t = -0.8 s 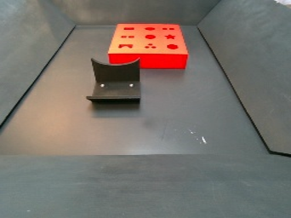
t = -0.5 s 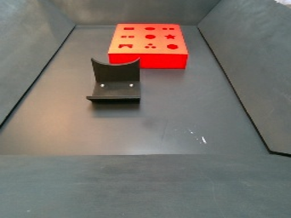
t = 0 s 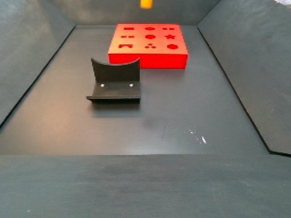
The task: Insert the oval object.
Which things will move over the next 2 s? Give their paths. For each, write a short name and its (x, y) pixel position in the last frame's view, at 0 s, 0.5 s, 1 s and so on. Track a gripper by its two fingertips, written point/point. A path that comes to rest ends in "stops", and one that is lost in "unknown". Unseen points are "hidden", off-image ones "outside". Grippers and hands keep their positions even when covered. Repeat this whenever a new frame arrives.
yellow oval peg: (146, 2) (146, 7) (147, 11) (149, 13) (151, 15)
robot gripper: outside outside (140, 3)/(154, 3) (142, 6)/(156, 6) (145, 9)/(158, 9)

